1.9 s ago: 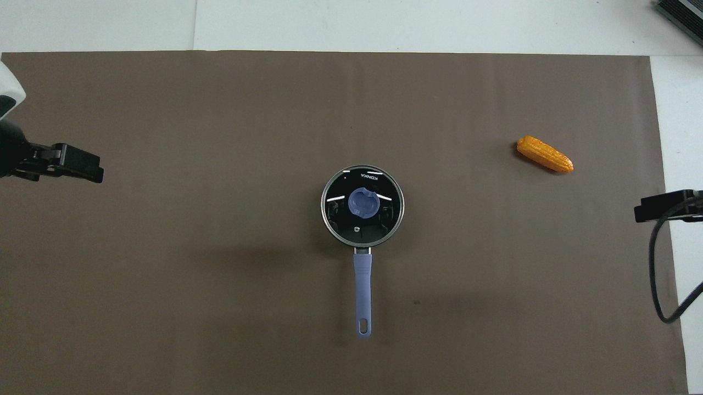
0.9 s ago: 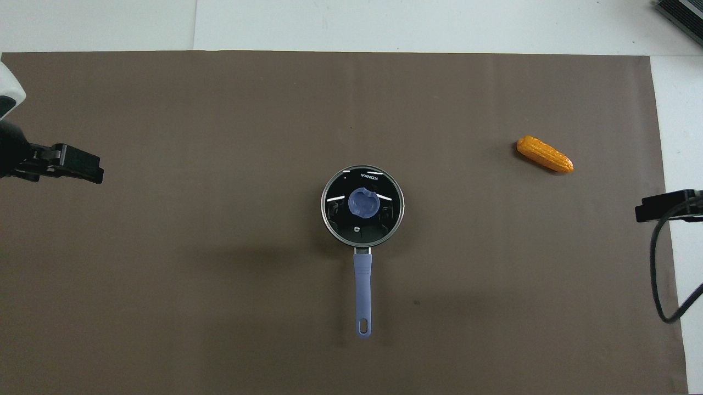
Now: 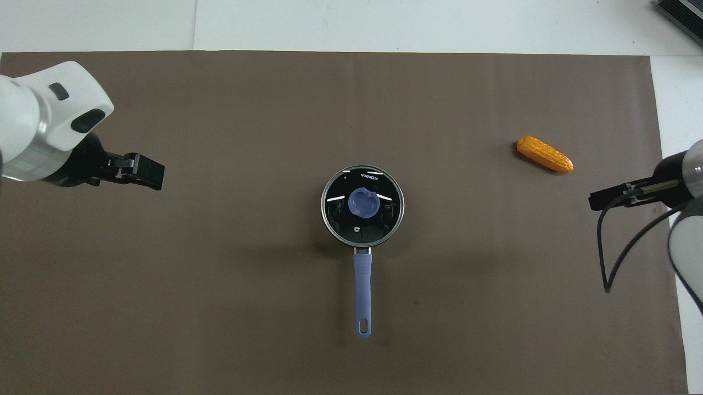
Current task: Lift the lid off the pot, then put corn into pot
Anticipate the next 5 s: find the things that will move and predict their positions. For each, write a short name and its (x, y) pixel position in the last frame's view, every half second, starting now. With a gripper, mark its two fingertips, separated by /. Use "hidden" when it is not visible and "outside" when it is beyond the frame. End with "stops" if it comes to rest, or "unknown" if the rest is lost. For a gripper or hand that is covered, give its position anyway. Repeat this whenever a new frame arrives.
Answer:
glass lid with blue knob: (362, 205) (362, 205) (362, 205) (362, 205) (362, 205) (363, 205) (364, 205) (360, 202) (344, 194) (270, 177) (191, 195)
yellow corn cob: (545, 155) (545, 155) (545, 155) (545, 155) (544, 156) (552, 148) (572, 152) (586, 157) (560, 163) (470, 179) (404, 193)
robot's left gripper: (177, 180)/(120, 178) (260, 178)/(207, 180) (319, 184)/(272, 189) (368, 196)/(323, 201) (386, 205)/(343, 208) (385, 199)/(343, 203) (374, 197)/(348, 199) (363, 194)/(342, 196) (318, 166)/(296, 169) (223, 150)/(200, 153) (172, 169)/(150, 170)
robot's right gripper: (629, 184)/(580, 197) (573, 160)/(539, 181) (559, 150)/(538, 180) (554, 146)/(535, 178) (543, 153)/(533, 168) (549, 146)/(538, 154) (572, 152)/(559, 159) (591, 160)/(575, 167) (514, 173)/(497, 177) (424, 187)/(407, 189) (379, 203)/(363, 206)

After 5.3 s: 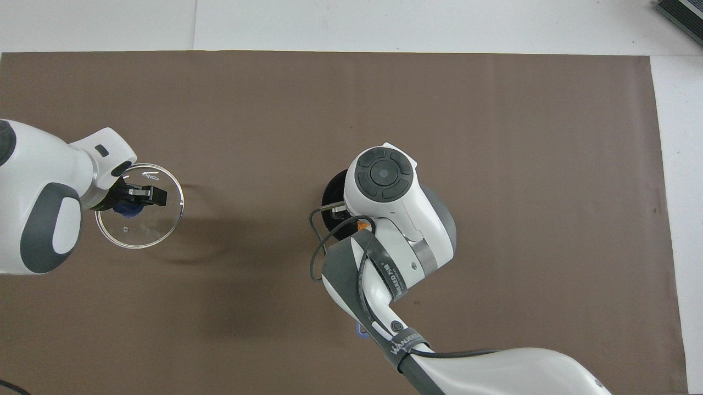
glass lid with blue knob: (139, 206) (135, 241) stops
yellow corn cob: (360, 202) (357, 205) (349, 212) stops
robot's left gripper: (148, 199)/(127, 198) (141, 235)/(122, 234) (146, 231)/(107, 229) (144, 195)/(100, 196) (125, 178)/(74, 178) (83, 187)/(23, 185) (73, 189)/(11, 186) (62, 188)/(0, 187) stops
robot's right gripper: (371, 208)/(356, 211) (370, 210)/(355, 212) (373, 209)/(348, 212) (387, 200)/(346, 204) (463, 176)/(416, 174) (555, 175)/(501, 170) (674, 189)/(612, 185) (699, 202)/(638, 198) outside/(667, 213) outside/(667, 204) outside/(663, 200)

